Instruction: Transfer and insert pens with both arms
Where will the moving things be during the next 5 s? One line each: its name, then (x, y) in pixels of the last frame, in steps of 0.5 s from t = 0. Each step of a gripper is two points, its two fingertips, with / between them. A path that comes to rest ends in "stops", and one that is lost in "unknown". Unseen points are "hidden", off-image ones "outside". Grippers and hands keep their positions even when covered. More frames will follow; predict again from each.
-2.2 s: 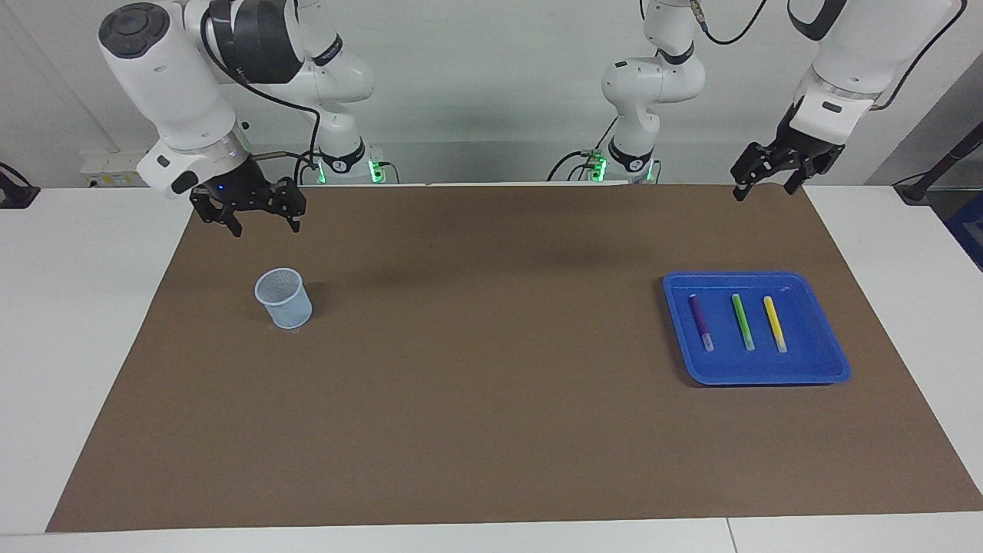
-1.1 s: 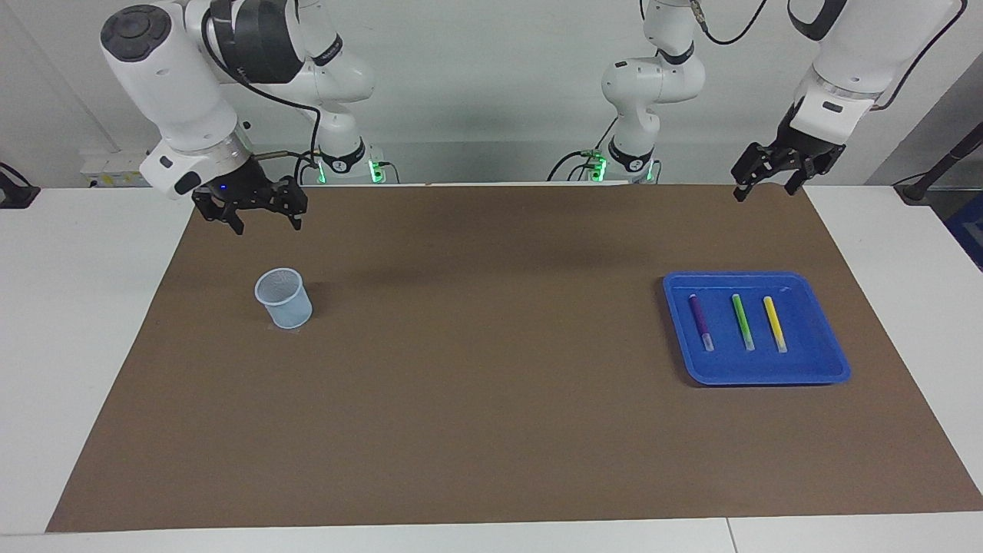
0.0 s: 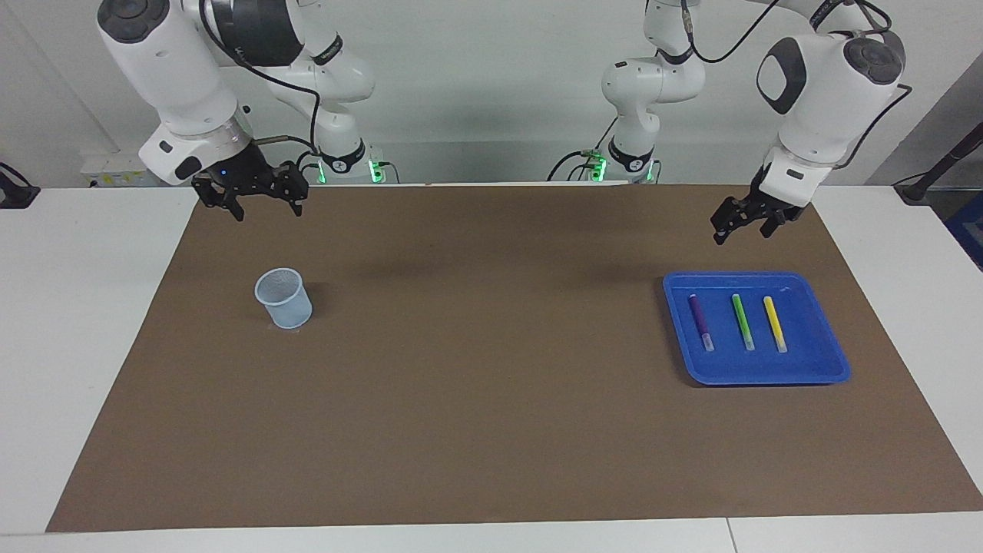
purple pen: (700, 323) (700, 323) (700, 323) (700, 323) (700, 323) (700, 323) (700, 323) (700, 323) (698, 324) (709, 306) (698, 280)
left gripper: (241, 220)/(300, 215) (244, 220)/(304, 212) (268, 229)/(325, 217) (298, 235)/(348, 220) (322, 239)/(371, 225) (340, 240)/(387, 229) (342, 242)/(388, 230) (352, 242)/(398, 230) (372, 238)/(418, 229) (407, 241)/(451, 231) (442, 240)/(482, 233)
right gripper: (717, 243)/(766, 237) (703, 257)/(751, 251) (697, 266)/(743, 261) (702, 280)/(746, 275) (694, 298)/(737, 293) (685, 316)/(725, 313) (683, 320)/(713, 320) (690, 323)/(705, 321) (692, 322)/(704, 320) (701, 304)/(711, 301) (691, 282)/(699, 275)

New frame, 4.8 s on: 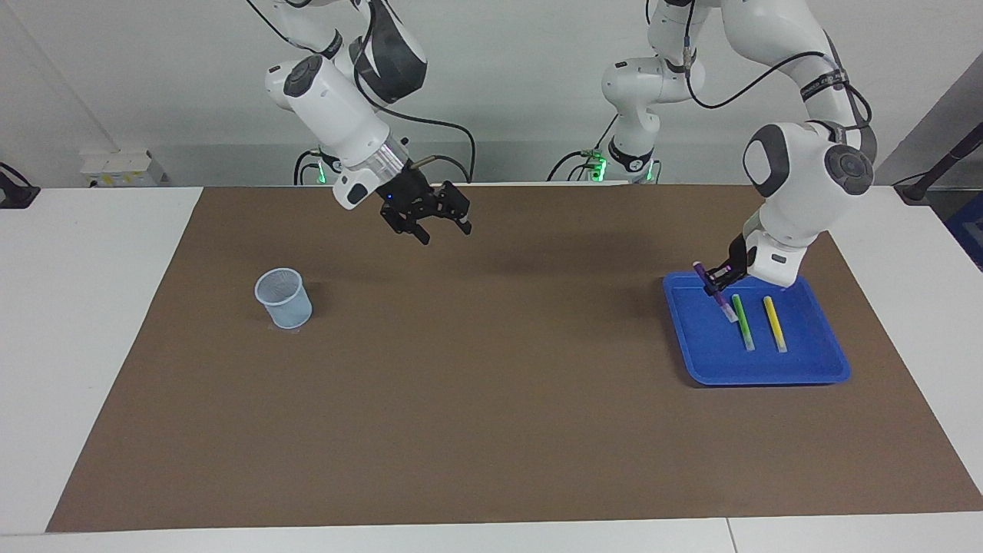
purple pen: (716, 292) (676, 267) (631, 254) (601, 241) (591, 234) (589, 231) (587, 228) (587, 227) (587, 227) (578, 233) (532, 255)
left gripper: (427, 243)/(468, 233) (459, 238)/(497, 231) (476, 232)/(514, 225) (498, 229)/(535, 223) (535, 223)/(572, 215) (551, 224)/(581, 216) (564, 223)/(583, 217) (569, 223)/(578, 218) (570, 223)/(578, 218) (564, 230)/(571, 224) (518, 251)/(527, 246)
right gripper: (708, 292)/(716, 286) (670, 270)/(678, 264) (625, 259)/(633, 251) (597, 245)/(605, 238) (588, 239)/(596, 231) (587, 236)/(594, 229) (586, 233)/(593, 227) (585, 233)/(593, 227) (585, 233)/(592, 226) (585, 233)/(584, 211) (591, 228)/(594, 209)

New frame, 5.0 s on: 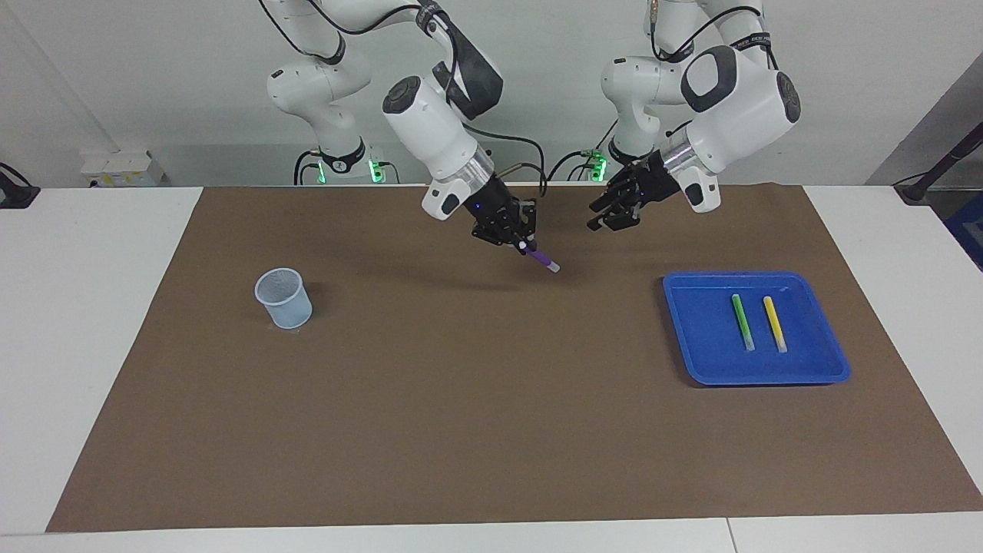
purple pen: (536, 255) (452, 258) (361, 255) (306, 266) (274, 276) (279, 285) (283, 298) stops
green pen: (742, 321) (742, 321) (742, 321) (742, 321) (742, 321) (742, 321) (742, 321) (745, 321) (744, 320) (735, 298) (711, 276)
left gripper: (522, 250)/(531, 246) (441, 256)/(451, 250) (355, 254)/(366, 249) (300, 265)/(312, 261) (266, 273)/(280, 268) (274, 274)/(297, 263) (299, 272)/(331, 252) (386, 255)/(415, 241) (421, 251)/(449, 239) (494, 243)/(522, 235) (512, 246)/(538, 239)
right gripper: (588, 227)/(591, 207) (637, 237)/(636, 230) (704, 240)/(707, 224) (730, 265)/(746, 258) (746, 292)/(772, 291) (742, 315)/(770, 315) (735, 329)/(763, 329) (742, 330)/(754, 329) (741, 329)/(752, 326) (732, 309)/(741, 303) (710, 287)/(718, 281)

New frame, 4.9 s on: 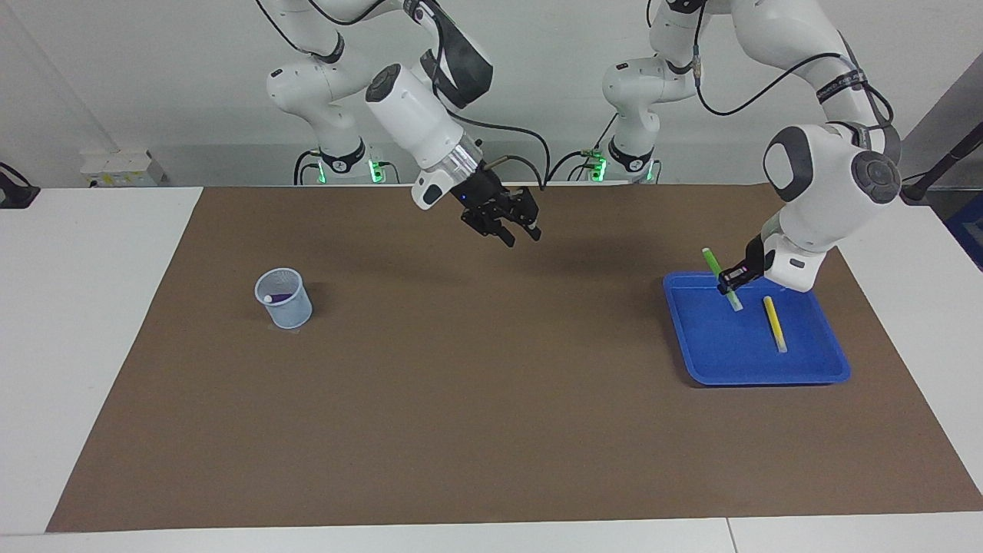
green pen: (722, 280) (663, 260) (624, 241) (607, 233) (594, 226) stops
left gripper: (511, 246)/(538, 238) (514, 249)/(540, 242) (518, 246)/(544, 241) (542, 231)/(568, 225) (561, 220)/(587, 212) (562, 218)/(587, 212) (572, 214)/(582, 210) stops
right gripper: (720, 290)/(728, 284) (666, 270)/(674, 264) (627, 252)/(635, 245) (611, 242)/(619, 236) (599, 235)/(606, 229) stops

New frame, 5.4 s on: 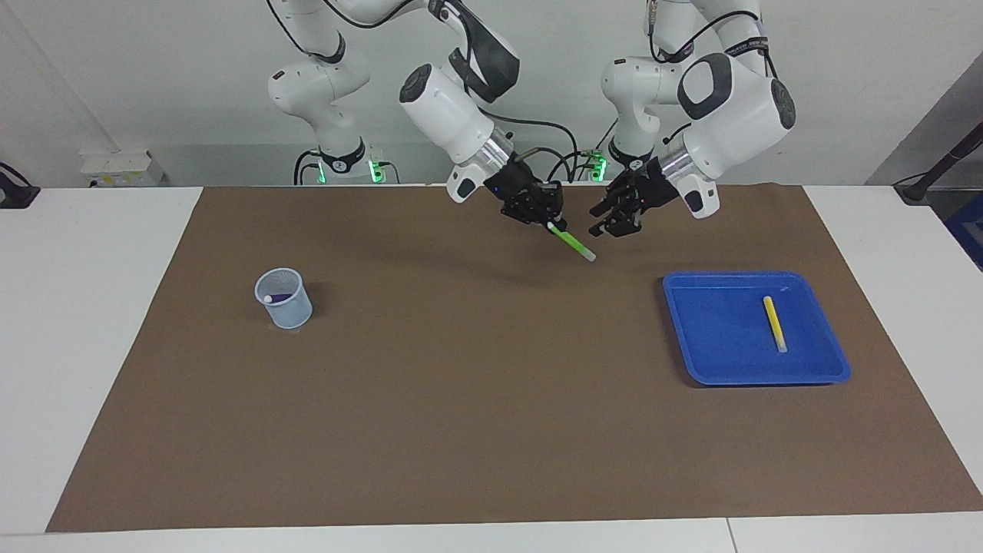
green pen: (571, 241) (523, 260) (391, 262) (310, 259) (275, 263) (277, 275) (286, 292) stops
left gripper: (553, 230)/(562, 227) (507, 252)/(518, 248) (379, 258)/(390, 253) (301, 254)/(311, 248) (266, 257)/(278, 251) (265, 266)/(279, 260) (260, 270)/(285, 258) (268, 269)/(294, 255) (316, 262)/(341, 251) (351, 254)/(376, 246) (374, 249)/(399, 243)
right gripper: (590, 233)/(591, 214) (590, 233)/(591, 214) (607, 237)/(605, 225) (651, 242)/(652, 229) (701, 243)/(717, 237) (753, 266)/(777, 268) (766, 292)/(792, 294) (768, 312)/(794, 314) (767, 325)/(791, 328) (771, 330)/(783, 332) (764, 326)/(775, 326)

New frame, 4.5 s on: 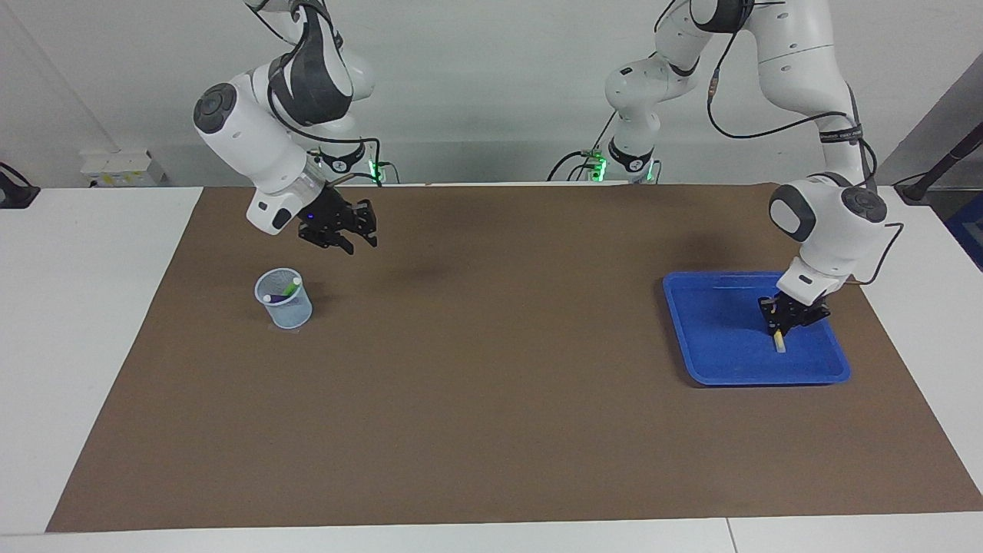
yellow pen: (773, 324) (767, 318) (754, 299) (720, 278) (665, 257) (623, 233) (610, 217) stops
left gripper: (352, 253)/(376, 246) (375, 249)/(399, 243) (400, 248)/(424, 242) (432, 243)/(456, 237) (483, 234)/(507, 229) (550, 230)/(574, 224) (585, 227)/(609, 218) (591, 224)/(614, 214) (593, 221)/(614, 212) stops
right gripper: (771, 330)/(783, 332) (764, 326)/(775, 326) (752, 308)/(760, 303) (719, 288)/(728, 282) (666, 267)/(675, 261) (627, 242)/(634, 235) (614, 226)/(621, 220) stops

